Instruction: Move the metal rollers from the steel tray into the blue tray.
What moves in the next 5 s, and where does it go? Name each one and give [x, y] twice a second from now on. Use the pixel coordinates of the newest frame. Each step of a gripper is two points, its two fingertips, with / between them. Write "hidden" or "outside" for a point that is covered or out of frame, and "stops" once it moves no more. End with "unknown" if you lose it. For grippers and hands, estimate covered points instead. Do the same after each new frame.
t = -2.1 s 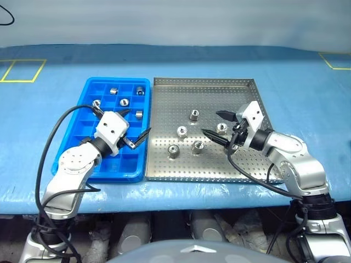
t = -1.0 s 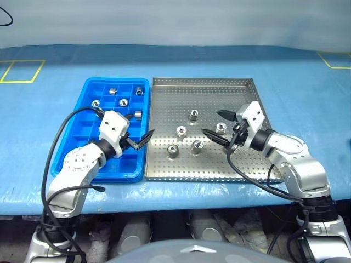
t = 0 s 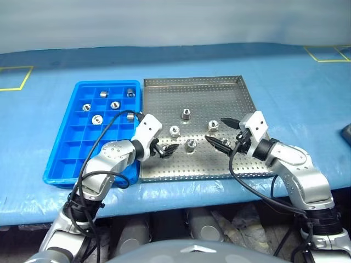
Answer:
metal roller: [167, 150] [166, 150] [164, 150] [161, 146] [156, 139] [141, 131] [97, 127] [87, 129] [87, 128] [84, 129] [65, 141]
metal roller: [174, 131] [173, 131] [172, 131] [170, 131] [169, 131] [169, 131] [177, 132] [185, 132] [184, 132] [184, 132] [167, 131]
metal roller: [190, 146] [189, 145] [188, 145] [187, 145] [185, 144] [186, 144] [193, 146] [200, 147] [199, 147] [199, 147] [184, 145]
metal roller: [186, 114] [185, 114] [183, 114] [181, 113] [180, 113] [180, 114] [189, 114] [197, 116] [196, 115] [196, 115] [178, 113]
metal roller: [213, 126] [212, 126] [210, 125] [209, 125] [207, 124] [207, 124] [213, 125] hidden hidden hidden [205, 123]
metal roller: [224, 144] [223, 144] [222, 143] [220, 142] [219, 142] [217, 141] hidden hidden hidden hidden [216, 141]
left gripper: [161, 130]/[179, 144] [162, 138]/[177, 149] [163, 142]/[175, 151] [162, 141]/[172, 148] [158, 132]/[168, 140] [145, 124]/[155, 131] [98, 121]/[109, 125] [85, 124]/[95, 126] [96, 119]/[110, 122] [149, 102]/[172, 112] [164, 121]/[180, 128]
right gripper: [205, 136]/[220, 119] [204, 135]/[221, 119] [204, 134]/[221, 118] [202, 134]/[219, 118] [198, 135]/[214, 118] [191, 138]/[205, 119] [177, 148]/[186, 124] [175, 151]/[183, 126] [176, 150]/[186, 126] [183, 147]/[194, 124] [191, 147]/[205, 126]

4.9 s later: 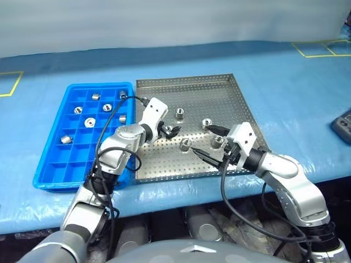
metal roller: [66, 140] [57, 146] [57, 146] [56, 147] [54, 148] hidden hidden [87, 127] [86, 128] [96, 130] [97, 131]
metal roller: [168, 131] [162, 131] [162, 131] [158, 127] [131, 115] [88, 132] [83, 143] [78, 154] [76, 160] hidden [88, 163]
metal roller: [185, 145] [179, 145] [179, 145] [179, 145] [180, 145] [189, 145] [194, 147] [199, 148] [200, 148] [206, 151] [206, 151]
metal roller: [180, 113] [172, 113] [172, 113] [171, 113] [172, 113] [183, 114] [190, 115] [196, 116] [198, 116] [202, 117] [203, 117]
metal roller: [207, 124] [199, 122] [199, 122] [199, 122] [200, 122] [210, 125] [217, 127] [223, 129] [225, 129] [231, 131] [232, 132]
metal roller: [218, 142] [211, 139] [211, 139] [210, 139] [209, 139] hidden hidden hidden hidden hidden hidden
left gripper: [164, 120]/[181, 127] [162, 125]/[177, 133] [162, 128]/[173, 133] [158, 123]/[167, 128] [132, 110]/[143, 114] [90, 126]/[102, 127] [83, 138]/[95, 138] [76, 150]/[88, 149] [71, 153]/[92, 155] [84, 152]/[111, 156] [84, 136]/[113, 140]
right gripper: [190, 147]/[205, 127] [191, 145]/[207, 124] [191, 143]/[206, 122] [190, 142]/[205, 121] [186, 145]/[200, 123] [174, 153]/[184, 129] [172, 154]/[181, 129] [170, 154]/[179, 129] [170, 153]/[179, 128] [170, 151]/[181, 126] [172, 149]/[182, 125]

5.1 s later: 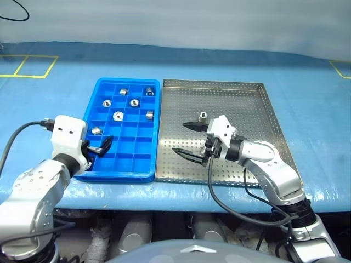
metal roller: [97, 131] [86, 138] [72, 147] [58, 156] [58, 156] [58, 156] [59, 155] hidden hidden hidden [83, 138]
metal roller: [88, 163] hidden hidden [54, 195] [54, 195] [54, 194] [61, 186] [72, 176] hidden hidden hidden
metal roller: [206, 151] [198, 149] [189, 147] [179, 145] [177, 143] [165, 135] [125, 131] [93, 143] [100, 147] [104, 148] hidden
metal roller: [203, 117] [193, 116] [180, 115] [167, 114] [167, 114] [167, 114] [176, 114] [190, 115] [195, 116] [194, 116] [191, 116]
metal roller: [232, 132] [221, 129] [208, 125] [195, 122] [196, 121] [196, 121] [205, 123] [216, 125] hidden hidden hidden
left gripper: [83, 132]/[112, 136] [114, 129]/[138, 136] [145, 133]/[163, 143] [177, 136]/[187, 150] [176, 137]/[183, 148] [165, 129]/[173, 139] [124, 126]/[134, 133] [89, 139]/[101, 145] [97, 143]/[109, 148] [115, 128]/[134, 137] [134, 127]/[152, 140]
right gripper: [172, 148]/[183, 124] [181, 147]/[194, 124] [192, 146]/[207, 124] [203, 145]/[220, 124] [199, 146]/[216, 126] [194, 149]/[209, 129] [185, 153]/[196, 131] [178, 152]/[188, 128] [178, 151]/[188, 128] [176, 135]/[190, 117] [176, 114]/[192, 105]

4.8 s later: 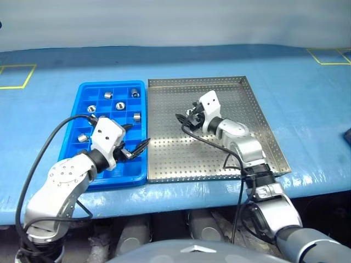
metal roller: [83, 138] [84, 138] [83, 138] [83, 138] [87, 136] [99, 128] [99, 128] [99, 127] [99, 127] [101, 126] [93, 130]
metal roller: hidden [100, 149] [99, 150] [99, 150] [103, 149] [114, 143] [113, 142] [113, 142] [113, 142] [115, 141] hidden
metal roller: [190, 115] [191, 116] [191, 116] [191, 116] [147, 123] [123, 129] [126, 127] [127, 123] [128, 123] [133, 128] hidden
left gripper: [133, 125]/[150, 138] [137, 130]/[155, 143] [138, 129]/[155, 142] [136, 129]/[154, 142] [92, 141]/[115, 153] [89, 148]/[112, 158] [91, 148]/[114, 158] [92, 148]/[115, 158] [92, 148]/[115, 158] [100, 144]/[122, 155] [116, 136]/[137, 148]
right gripper: [175, 114]/[193, 103] [176, 115]/[190, 107] [181, 116]/[190, 109] [184, 119]/[191, 111] [139, 130]/[144, 117] [117, 136]/[121, 122] [120, 134]/[124, 121] [123, 130]/[127, 117] [123, 130]/[127, 117] [123, 116]/[133, 94] [155, 120]/[165, 104]

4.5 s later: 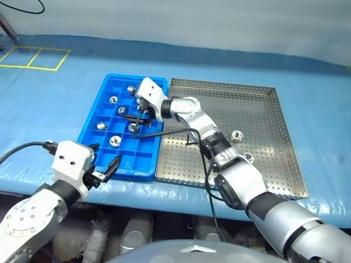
metal roller: [101, 126] [93, 130] [85, 134] [82, 136] [82, 136] [86, 134] [99, 127] [100, 127] [100, 127] [101, 127] [84, 134]
metal roller: [89, 157] hidden hidden hidden hidden hidden [87, 159] [88, 158] [88, 158] hidden [75, 167]
metal roller: [115, 141] hidden hidden hidden hidden [102, 147] [113, 141] [114, 141] [114, 141] [115, 141] [101, 147]
metal roller: [133, 128] hidden hidden hidden hidden [121, 131] [133, 128] [133, 127] [133, 127] [135, 127] [120, 131]
metal roller: [236, 136] [229, 133] [221, 129] [217, 124] [216, 113] [159, 125] [132, 146] [126, 152] [124, 161] [126, 159] hidden
metal roller: [247, 159] [238, 154] [230, 149] [225, 146] [223, 146] hidden [239, 153] [240, 154] [240, 154] hidden [225, 147]
left gripper: [100, 144]/[122, 155] [116, 136]/[137, 148] [133, 128]/[151, 141] [141, 123]/[159, 136] [140, 123]/[158, 136] [101, 138]/[122, 150] [81, 155]/[105, 164] [84, 152]/[108, 162] [88, 148]/[111, 159] [126, 133]/[146, 146] [158, 127]/[174, 141]
right gripper: [123, 116]/[133, 94] [155, 120]/[165, 104] [187, 125]/[198, 114] [207, 126]/[217, 119] [207, 114]/[217, 107] [150, 132]/[154, 119] [125, 154]/[127, 139] [120, 160]/[122, 145] [117, 164]/[121, 143] [154, 126]/[163, 106] [201, 132]/[216, 120]

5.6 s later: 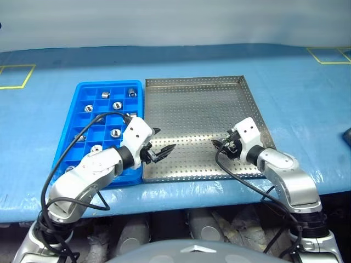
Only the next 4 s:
metal roller: [80, 138] [80, 138] [80, 138] hidden [99, 127] [99, 127] [99, 127] [84, 134] [77, 139]
metal roller: [71, 172] [71, 172] [71, 172] hidden [87, 159] [87, 159] hidden hidden hidden
metal roller: [97, 150] [97, 150] [97, 150] hidden [113, 141] [113, 141] [113, 141] hidden hidden
metal roller: [115, 133] [115, 133] [115, 133] [115, 133] [133, 128] [133, 128] [132, 128] hidden hidden
metal roller: hidden hidden hidden [110, 167] [124, 159] [124, 160] [124, 161] [111, 168] [106, 171]
metal roller: [223, 145] [224, 144] [224, 144] [185, 116] [143, 136] [144, 138] [145, 145] [134, 146] [129, 148]
left gripper: [161, 129]/[176, 144] [157, 129]/[173, 144] [156, 130]/[171, 144] [109, 135]/[129, 147] [83, 151]/[107, 159] [91, 145]/[114, 155] [116, 129]/[137, 141] [141, 109]/[162, 123] [143, 114]/[162, 125]
right gripper: [211, 140]/[227, 130] [214, 147]/[225, 139] [214, 146]/[225, 138] [176, 121]/[184, 110] [138, 144]/[142, 130] [141, 141]/[147, 126] [153, 121]/[166, 102] [195, 125]/[212, 110] [192, 131]/[208, 115]

